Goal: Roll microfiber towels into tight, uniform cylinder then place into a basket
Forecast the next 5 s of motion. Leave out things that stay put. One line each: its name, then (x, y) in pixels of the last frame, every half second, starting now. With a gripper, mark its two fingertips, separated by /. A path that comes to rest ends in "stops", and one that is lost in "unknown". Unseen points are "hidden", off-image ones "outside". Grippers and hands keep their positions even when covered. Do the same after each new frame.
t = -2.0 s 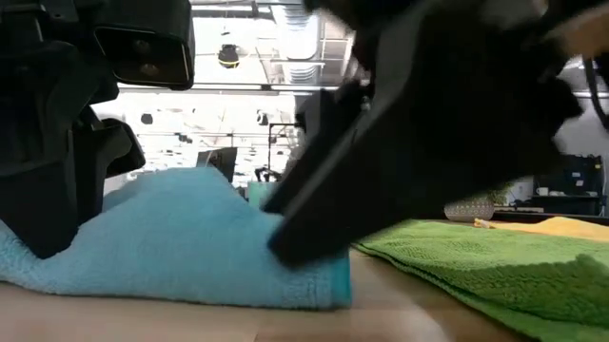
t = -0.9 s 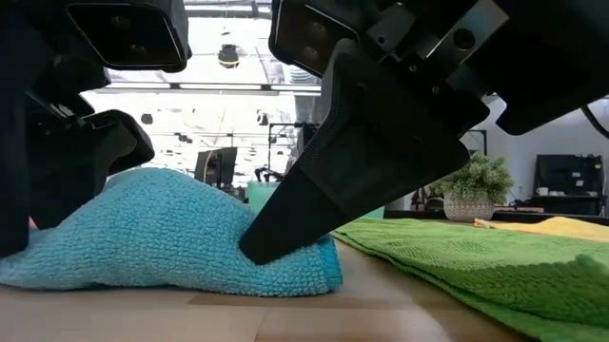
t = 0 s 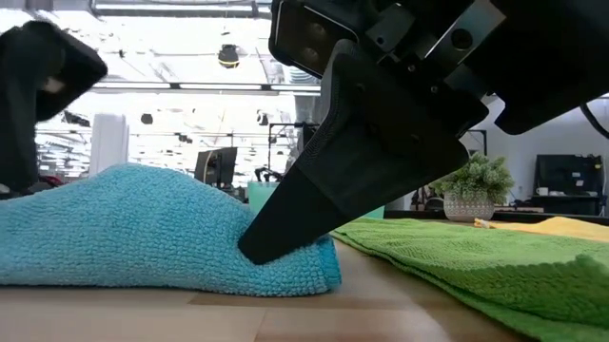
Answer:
blue microfiber towel: (148, 235) (148, 235) (152, 240) (158, 240) (158, 242) (152, 246) (152, 243) (152, 246) (152, 253) (149, 256) (145, 255)
robot's left gripper: (18, 183)/outside (83, 210)/outside (101, 280)/(12, 330) (109, 289)/(94, 300) (34, 331)/(28, 334) outside outside outside outside outside outside
robot's right gripper: (249, 265)/(250, 263) (248, 265)/(250, 264) (253, 268)/(252, 268) (255, 269)/(252, 269) (253, 254)/(248, 259) (315, 112)/(269, 145) outside/(269, 32) (397, 97)/(248, 135) (290, 213)/(239, 192) outside/(237, 298) (243, 326)/(241, 320)

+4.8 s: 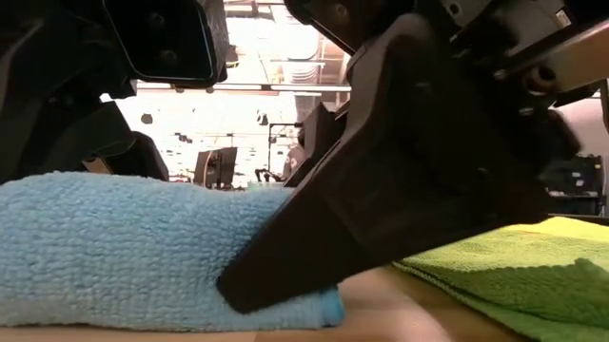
blue microfiber towel: (145, 255) (145, 256) (142, 259) (140, 262) (138, 264) (138, 263) (138, 262) (140, 263) (132, 245) (121, 220) (116, 216)
robot's left gripper: outside outside outside outside outside (1, 231)/outside (68, 242)/outside (48, 315)/outside outside outside outside
robot's right gripper: (248, 338)/(240, 312) (245, 334)/(243, 325) outside/(247, 339) (224, 319)/(225, 321) (216, 309)/(218, 312) (217, 309)/(219, 313) (216, 308)/(218, 312) (225, 317)/(226, 322) (210, 291)/(216, 303) (184, 236)/(198, 259) (182, 230)/(204, 265)

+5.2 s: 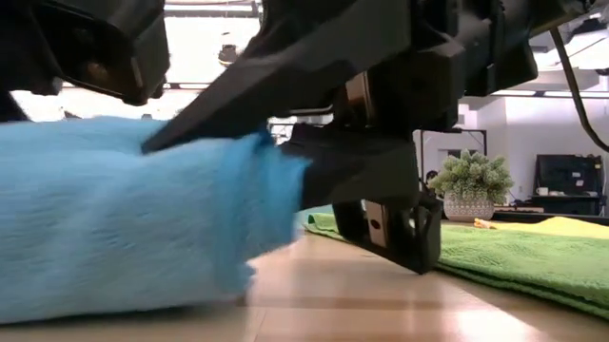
blue microfiber towel: (114, 217) (100, 222) (95, 230) (141, 226) (154, 224) (155, 223) (144, 231) (128, 230) (119, 228) (105, 204) (105, 204)
robot's left gripper: outside outside outside outside outside outside outside (2, 250)/outside outside (19, 154)/outside (85, 25)/outside
robot's right gripper: (168, 206)/(201, 265) (170, 72)/(197, 219) outside outside/(210, 5) (230, 130)/(191, 125) (253, 171)/(203, 161) (195, 193)/(185, 191) (194, 208)/(206, 221) (199, 215)/(215, 231) (202, 219)/(220, 236) (201, 218)/(220, 236)

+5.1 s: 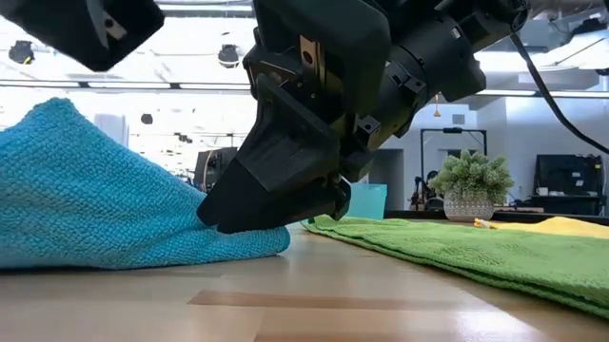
blue microfiber towel: (105, 204) (112, 214) (121, 221) (125, 221) (126, 220) (128, 219) (131, 219) (135, 219) (138, 219) (171, 186) (209, 160)
robot's left gripper: (92, 56)/outside (119, 196)/(82, 196) (55, 220)/(32, 221) (45, 252)/(30, 258) (37, 259)/(24, 264) (39, 259)/(27, 263) (44, 257)/(33, 261) (58, 251)/(48, 256) (74, 237)/(62, 242) (40, 180)/(22, 185) (13, 115)/(1, 113)
robot's right gripper: (201, 218)/(220, 236) (207, 225)/(226, 242) (198, 216)/(218, 236) (201, 174)/(219, 203) (224, 100)/(221, 122) (213, 132)/(218, 162) (187, 209)/(201, 235) (151, 226)/(169, 259) (162, 236)/(164, 241) (182, 205)/(184, 211) (231, 104)/(231, 110)

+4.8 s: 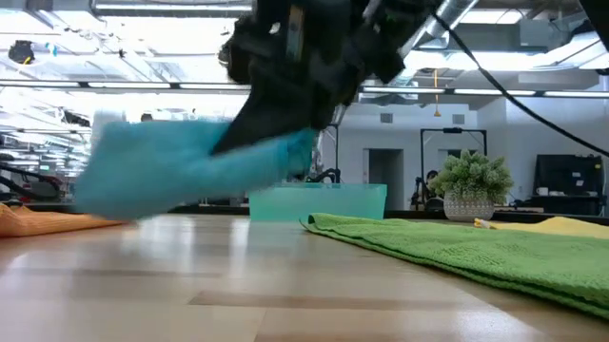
blue microfiber towel: (190, 165) (237, 151) (284, 137) (323, 124) (325, 122) (313, 164) (301, 176) (294, 189) (294, 197) (296, 200) (297, 202)
robot's left gripper: outside (72, 125)/(72, 119) (136, 135)/(139, 128) (147, 146)/(151, 141) (175, 150)/(181, 152) (197, 159)/(200, 160) (203, 158)/(206, 158) stops
robot's right gripper: (212, 153)/(213, 159) (273, 70)/(273, 74) (311, 115)/(311, 117) (326, 126)/(327, 127) (326, 112)/(327, 113) (320, 159)/(320, 160) (308, 175)/(307, 175) (305, 192)/(304, 193) (306, 196)/(305, 196) (307, 199)/(305, 199) (312, 200)/(306, 201)

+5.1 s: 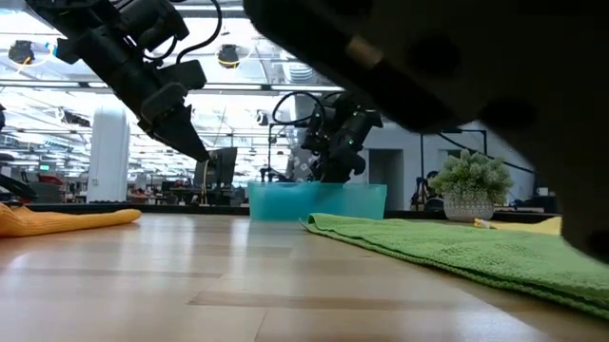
robot's left gripper: (203, 160)/(206, 159) (202, 162)/(205, 161) (202, 162)/(205, 162) (202, 162)/(205, 162) (203, 162)/(205, 162) (204, 161)/(207, 161) (206, 160)/(210, 158) (253, 109)/(254, 100) (315, 130)/(316, 121) (365, 201)/(370, 197) (340, 222)/(345, 222)
robot's right gripper: (313, 198)/(308, 199) (310, 188)/(305, 189) (311, 187)/(303, 187) (309, 160)/(306, 167) (329, 136)/(326, 149) (365, 56)/(349, 91) (417, 48)/(396, 93) (417, 86)/(408, 116) (431, 80)/(414, 115) (468, 104)/(444, 144) (453, 105)/(436, 137)

